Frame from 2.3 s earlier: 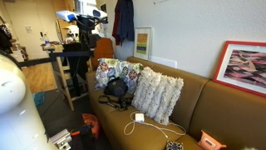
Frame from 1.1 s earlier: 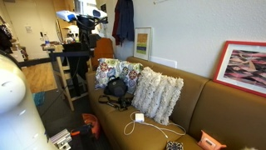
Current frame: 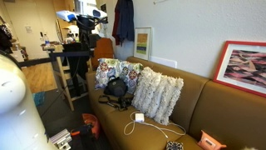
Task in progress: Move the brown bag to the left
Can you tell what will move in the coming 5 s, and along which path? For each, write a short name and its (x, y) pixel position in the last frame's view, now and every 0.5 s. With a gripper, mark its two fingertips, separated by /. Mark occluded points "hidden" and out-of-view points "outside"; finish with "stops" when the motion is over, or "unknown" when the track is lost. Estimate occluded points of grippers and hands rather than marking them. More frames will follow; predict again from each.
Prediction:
gripper: (92, 55)/(85, 50) (92, 55)/(85, 50) (93, 52)/(86, 47) (84, 17)/(77, 16) outside outside outside (129, 32)/(121, 30) (144, 95)/(136, 81) (167, 113)/(158, 98) (182, 107)/(170, 96)

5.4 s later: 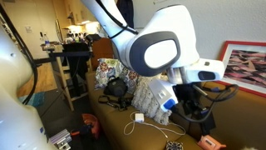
gripper: (206, 131)/(188, 113) outside/(198, 148) outside/(175, 128) (182, 140)/(168, 119) (208, 131)/(191, 115) outside/(233, 130) outside outside outside outside outside

